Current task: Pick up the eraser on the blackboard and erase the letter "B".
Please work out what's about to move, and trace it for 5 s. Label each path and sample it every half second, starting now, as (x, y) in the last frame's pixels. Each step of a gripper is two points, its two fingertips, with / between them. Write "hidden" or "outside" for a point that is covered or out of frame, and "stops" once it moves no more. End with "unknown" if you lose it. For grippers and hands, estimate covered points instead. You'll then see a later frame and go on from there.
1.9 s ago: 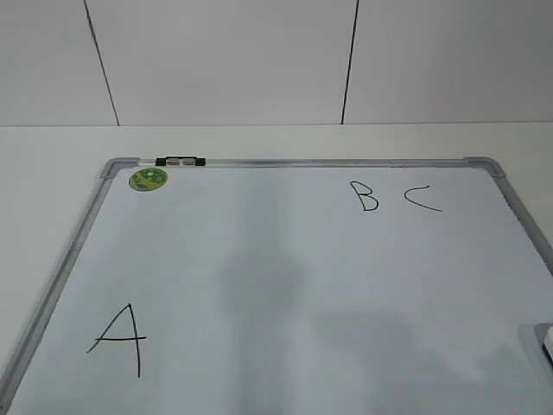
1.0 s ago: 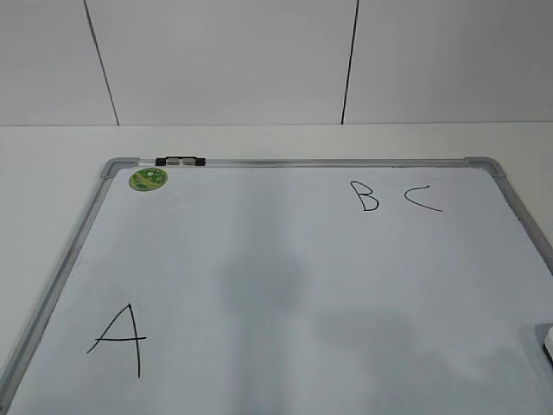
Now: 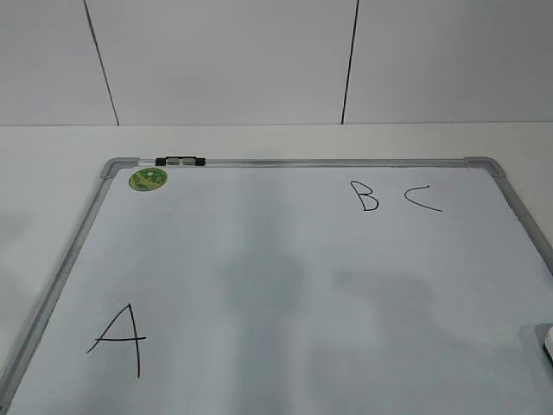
left gripper: outside outside outside (29, 241)/(52, 242) (44, 256)/(66, 256) (50, 260)/(72, 260) (53, 261)/(71, 260) (56, 261)/(69, 260) stops

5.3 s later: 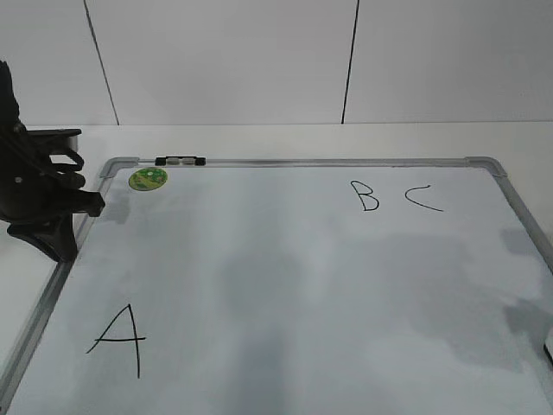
white eraser: (551, 372) (551, 372) (551, 372) (551, 372) (551, 368) (551, 353) (551, 338) (514, 275) (457, 206) (376, 191) (365, 197)
right gripper: outside outside outside outside outside outside outside outside (421, 209)/(486, 201) (351, 201)/(402, 191) (341, 210)/(390, 195)

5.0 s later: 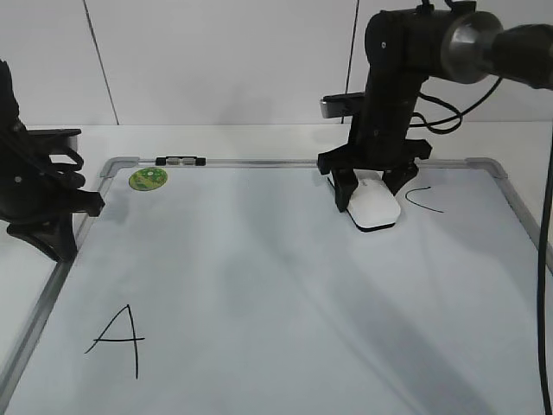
white eraser: (365, 197) (367, 196) (378, 191) (364, 194) (357, 194) (373, 190) (378, 187) (376, 184) (375, 182) (399, 174) (440, 163)
right gripper: (341, 210)/(390, 195) (344, 208)/(393, 194) (355, 202)/(403, 190) (341, 207)/(389, 190) (334, 206)/(383, 192) (349, 201)/(398, 189) (353, 198)/(403, 187) (351, 196)/(402, 185) (350, 193)/(400, 183) (372, 186)/(427, 175) (409, 175)/(473, 164)

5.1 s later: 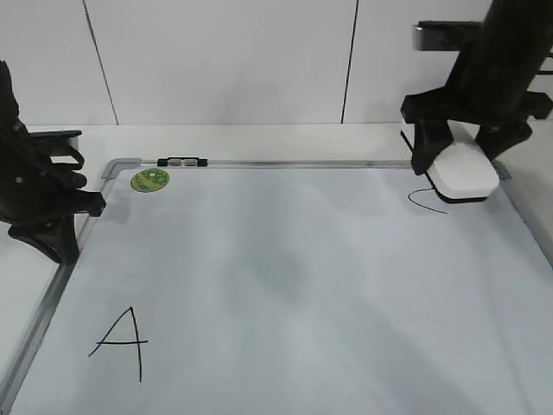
white eraser: (450, 161) (525, 228) (551, 240) (536, 242) (531, 246) (527, 249) (526, 250) stops
left gripper: (60, 263)/(71, 262) (61, 265)/(72, 264) (62, 265)/(73, 264) (62, 265)/(73, 264) (62, 265)/(73, 264) (62, 265)/(73, 264) (62, 265)/(73, 264) (62, 265)/(73, 264) (62, 265)/(73, 264) (60, 266)/(74, 265) (51, 270)/(79, 268)
right gripper: (418, 173)/(484, 161) (487, 241)/(550, 229) (516, 252)/(551, 242) (505, 258)/(551, 247) (502, 262)/(551, 251) (500, 265)/(551, 255) (501, 267)/(551, 256) (502, 269)/(551, 257) (501, 259)/(551, 247) (501, 207)/(551, 202) (515, 163)/(551, 160)

